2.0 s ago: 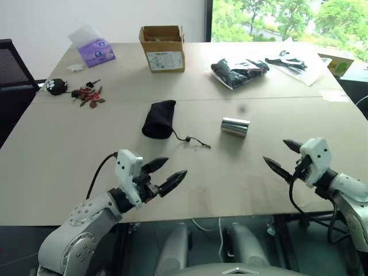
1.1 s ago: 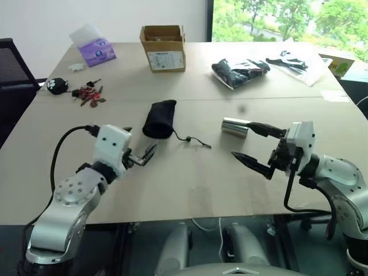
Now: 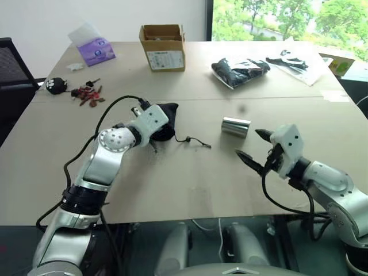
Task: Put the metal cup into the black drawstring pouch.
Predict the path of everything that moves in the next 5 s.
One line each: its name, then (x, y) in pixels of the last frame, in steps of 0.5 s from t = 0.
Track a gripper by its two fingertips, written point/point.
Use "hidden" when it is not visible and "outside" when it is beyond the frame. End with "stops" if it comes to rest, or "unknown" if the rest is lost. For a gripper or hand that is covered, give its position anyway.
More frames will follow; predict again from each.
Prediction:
black drawstring pouch: (162, 122) (165, 128) (163, 125) (160, 124) (148, 125) (171, 138) (198, 135) (198, 127) (189, 130) (182, 135) (176, 135)
metal cup: (236, 127) (236, 127) (236, 127) (236, 127) (233, 119) (243, 127) (226, 142) (213, 152) (208, 144) (197, 136) (185, 135)
left gripper: (155, 129)/(162, 136) (168, 124)/(170, 128) (165, 121)/(167, 124) (162, 120)/(164, 123) (150, 121)/(152, 124) (174, 132)/(176, 136) (203, 128)/(204, 132) (204, 129)/(204, 133) (200, 130)/(200, 135) (197, 133)/(197, 137) (194, 132)/(194, 136)
right gripper: (255, 130)/(235, 151) (258, 132)/(239, 147) (254, 124)/(236, 135) (241, 126)/(230, 135) (233, 119)/(226, 126) (241, 128)/(236, 136) (224, 144)/(219, 153) (212, 154)/(208, 161) (205, 145)/(202, 152) (195, 138)/(192, 144) (183, 136)/(181, 142)

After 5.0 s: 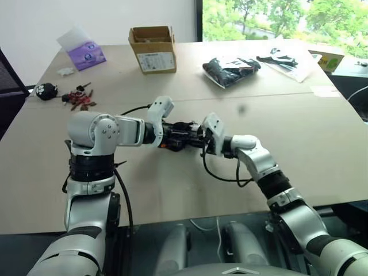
black drawstring pouch: (176, 135) (162, 128) (155, 116) (163, 117) (168, 106) (158, 112) (167, 121) (173, 125) (171, 121) (170, 118) (175, 116)
metal cup: (185, 135) (181, 136) (185, 126) (179, 134) (180, 132) (180, 127) (186, 126) (193, 138) (182, 131) (176, 126) (181, 124)
left gripper: (194, 132)/(194, 136) (165, 125)/(166, 129) (154, 114)/(155, 118) (162, 116)/(163, 120) (179, 120)/(179, 123) (169, 116)/(170, 120) (170, 116)/(171, 120) (177, 122)/(178, 126) (184, 127)/(184, 130) (189, 123)/(190, 126) (195, 117)/(197, 120)
right gripper: (183, 136)/(181, 142) (181, 137)/(179, 144) (183, 128)/(181, 135) (178, 136)/(175, 143) (179, 132)/(176, 139) (179, 127)/(176, 133) (185, 127)/(181, 135) (191, 138)/(187, 145) (180, 131)/(177, 138) (174, 126)/(172, 133) (178, 123)/(176, 131)

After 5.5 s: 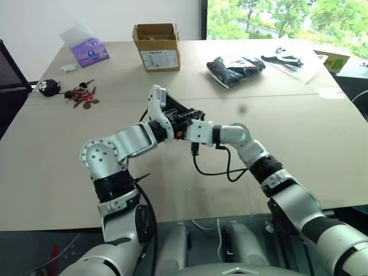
black drawstring pouch: (179, 114) (175, 121) (166, 117) (165, 118) (161, 113) (167, 118) (173, 117) (185, 113) (226, 110) (225, 109) (221, 110)
metal cup: (185, 121) (186, 126) (179, 124) (178, 122) (174, 117) (178, 119) (182, 118) (191, 113) (229, 107) (228, 107) (223, 107)
left gripper: (201, 112)/(203, 114) (192, 117)/(194, 120) (179, 110)/(181, 113) (175, 106)/(177, 109) (170, 100)/(172, 103) (170, 104)/(171, 107) (172, 105)/(174, 108) (178, 99)/(180, 102) (167, 103)/(185, 109) (167, 89)/(186, 95) (209, 65)/(224, 78)
right gripper: (182, 121)/(180, 129) (193, 113)/(191, 142) (208, 118)/(198, 143) (185, 125)/(174, 144) (185, 120)/(181, 126) (207, 98)/(205, 102) (219, 70)/(218, 74) (221, 29)/(219, 36) (228, 29)/(226, 36) (225, 22)/(224, 29) (210, 38)/(208, 45)

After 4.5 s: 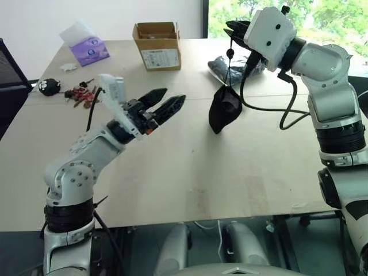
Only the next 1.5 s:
black drawstring pouch: (225, 109) (221, 110) (213, 110) (202, 109)
left gripper: (167, 89)/(186, 95) (209, 65)/(224, 78) (216, 73)/(225, 82) (214, 93)/(217, 97)
right gripper: (225, 22)/(224, 29) (210, 38)/(208, 45) (234, 37)/(232, 43) (280, 29)/(278, 34)

